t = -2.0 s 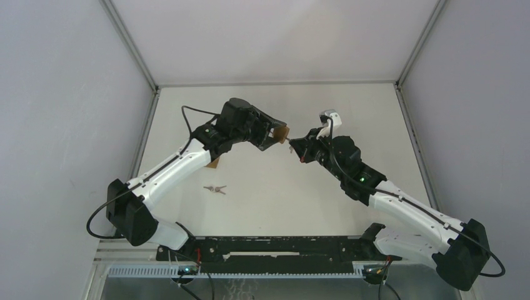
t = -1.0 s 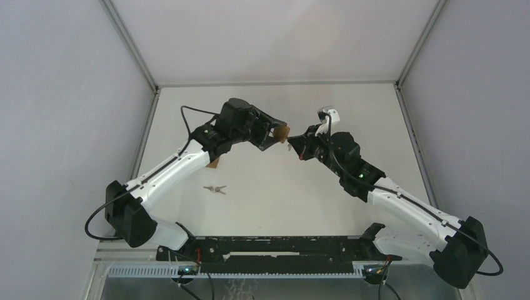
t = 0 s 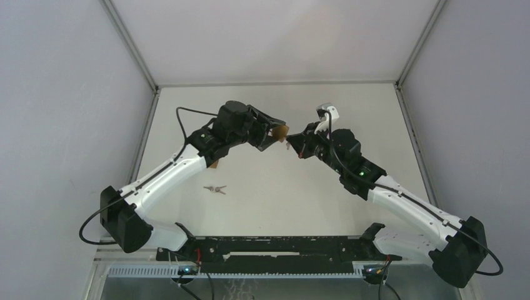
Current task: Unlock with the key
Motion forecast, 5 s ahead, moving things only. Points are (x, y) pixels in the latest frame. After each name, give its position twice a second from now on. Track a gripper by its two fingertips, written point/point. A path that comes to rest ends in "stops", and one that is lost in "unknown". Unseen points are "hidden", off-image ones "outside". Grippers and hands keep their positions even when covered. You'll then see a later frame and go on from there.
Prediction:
long-shackle brass padlock: (276, 130) (274, 139) (267, 146) (263, 146) (261, 142) (262, 138) (263, 134) (266, 139) (270, 145) (271, 142) (271, 140)
small keys on a ring: (287, 143) (285, 154) (278, 163) (273, 164) (272, 161) (272, 158) (272, 157) (279, 159) (280, 165) (286, 162) hidden
robot's left gripper: (278, 138)/(284, 124) (278, 145)/(285, 133) (268, 156)/(275, 145) (264, 156)/(272, 146) (263, 151)/(271, 142) (264, 146)/(271, 138) (266, 144)/(273, 137) (269, 148)/(276, 141) (273, 156)/(280, 146) (274, 150)/(280, 139) (276, 149)/(281, 137)
robot's right gripper: (288, 137)/(288, 137) (286, 146)/(286, 146) (276, 158)/(276, 158) (272, 160)/(272, 160) (271, 155)/(271, 155) (271, 151)/(271, 151) (272, 150)/(272, 150) (276, 151)/(281, 148) (276, 146)/(287, 137) (278, 149)/(290, 141) (273, 146)/(282, 140)

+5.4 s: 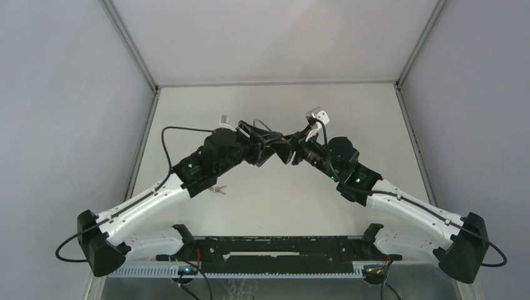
long-shackle brass padlock: (272, 139) (271, 138) (275, 140) (282, 148) (286, 159) (289, 168) (291, 164) (291, 162) (292, 159) (294, 162) (294, 165)
small keys on a ring: hidden hidden (298, 159) (305, 166) (310, 175) (313, 177) (316, 175) (317, 171) (318, 168) (315, 171) (309, 171)
robot's left gripper: (276, 147)/(280, 135) (275, 146)/(279, 133) (271, 144)/(275, 128) (257, 147)/(259, 143) (261, 149)/(263, 149) (268, 152)/(269, 153) (272, 150)/(273, 154) (275, 158)/(275, 162) (275, 160)/(277, 163) (255, 162)/(266, 164) (226, 168)/(245, 168)
robot's right gripper: (270, 144)/(278, 138) (270, 137)/(273, 136) (279, 138)/(281, 137) (288, 148)/(290, 147) (292, 159)/(293, 157) (294, 163)/(295, 161) (296, 162)/(297, 160) (300, 151)/(300, 150) (300, 152)/(301, 151) (301, 152)/(303, 152) (296, 164)/(298, 164)

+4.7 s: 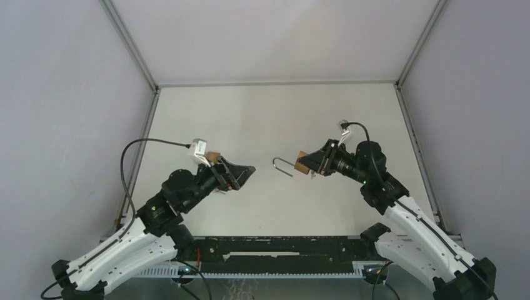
long-shackle brass padlock: (295, 164) (292, 165) (295, 164) (296, 163) (297, 162) (292, 162) (283, 163) (278, 164) (278, 164) (282, 161) (303, 147)
small keys on a ring: (313, 173) (306, 169) (308, 168) (311, 167) (314, 166) (310, 166) (302, 169) (297, 171) (297, 171) (298, 169) (309, 162)
robot's left gripper: (238, 166)/(254, 167) (223, 168)/(243, 169) (226, 170)/(247, 170) (227, 170)/(248, 171) (229, 170)/(249, 170) (229, 168)/(249, 169) (229, 168)/(249, 169) (221, 171)/(242, 170) (221, 171)/(242, 170) (222, 172)/(243, 172) (212, 178)/(235, 174)
robot's right gripper: (300, 159)/(301, 158) (294, 159)/(297, 160) (298, 157)/(300, 158) (300, 151)/(301, 153) (298, 153)/(304, 158) (299, 149)/(311, 156) (284, 155)/(300, 160) (284, 159)/(303, 157) (279, 165)/(296, 156) (282, 164)/(292, 158) (305, 149)/(318, 148)

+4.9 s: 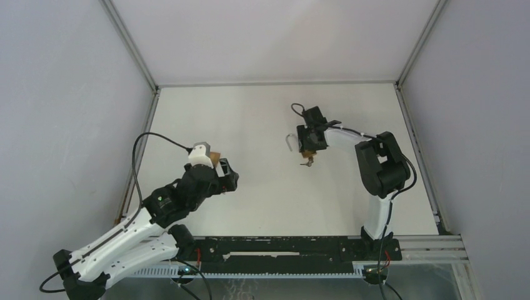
long-shackle brass padlock: (301, 148) (313, 147) (313, 147) (313, 147) (313, 147) (313, 147) (313, 147) (313, 147) (313, 147) hidden (313, 147)
short-shackle brass padlock: (209, 160) (209, 160) hidden hidden (215, 162) (233, 166) (257, 178) (266, 183) stops
robot's left gripper: (214, 177)/(237, 174) (201, 176)/(224, 168) (199, 161)/(222, 157) (201, 154)/(221, 154) (208, 156)/(220, 157) (229, 159)/(240, 162) (264, 174)/(272, 181) (261, 166)/(276, 179) (219, 153)/(242, 162) (183, 170)/(209, 169) (173, 176)/(199, 170)
robot's right gripper: (302, 150)/(314, 149) (311, 150)/(330, 151) (296, 152)/(317, 152) (297, 162)/(318, 160) (304, 166)/(325, 163) (308, 171)/(329, 168) (313, 175)/(334, 172) (313, 173)/(334, 171) (296, 163)/(315, 159) (262, 168)/(281, 160) (238, 180)/(255, 169)

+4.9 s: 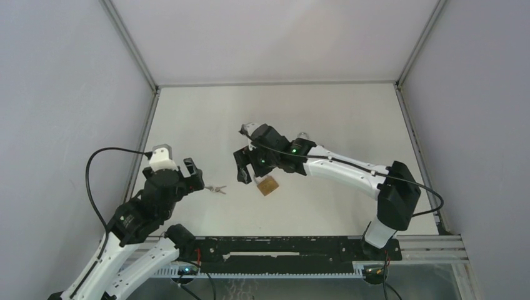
small keys on a ring: (215, 190) (215, 190) (215, 190) (215, 190) (215, 190) (217, 189) (229, 176) (260, 160) (293, 162) (300, 177) (296, 189)
robot's left gripper: (174, 176)/(199, 170) (161, 180)/(187, 170) (158, 181)/(182, 170) (158, 181)/(182, 170) (157, 181)/(182, 170) (157, 181)/(182, 170) (162, 178)/(186, 170) (179, 171)/(203, 168) (227, 159)/(244, 166) (259, 172)/(267, 185) (266, 168)/(271, 180)
robot's right gripper: (239, 179)/(256, 169) (222, 192)/(234, 180) (211, 190)/(218, 181) (209, 190)/(213, 185) (210, 189)/(211, 188) (212, 189)/(212, 189) (229, 175)/(229, 175) (258, 154)/(258, 154) (298, 154)/(298, 154) (301, 177)/(301, 177) (294, 186)/(294, 186)

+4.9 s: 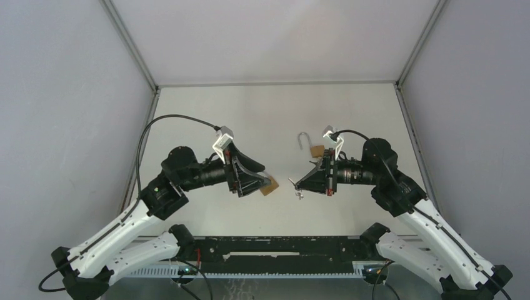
small keys on a ring: (296, 188) (288, 192) (283, 197) (283, 197) (278, 193) (252, 168) (255, 163) (259, 159) (261, 156) stops
robot's left gripper: (265, 168)/(271, 180) (270, 173)/(274, 185) (276, 180)/(278, 187) (279, 186)/(279, 188) (275, 184)/(275, 184) (246, 155)/(246, 155) (252, 158)/(252, 158) (255, 151)/(255, 151) stops
robot's right gripper: (296, 185)/(296, 185) (287, 189)/(287, 189) (282, 191)/(282, 191) (281, 191)/(281, 191) (281, 194)/(284, 182) (287, 168)/(293, 157) (274, 154)/(278, 146) (264, 158)/(265, 150) (260, 158)/(261, 151) stops

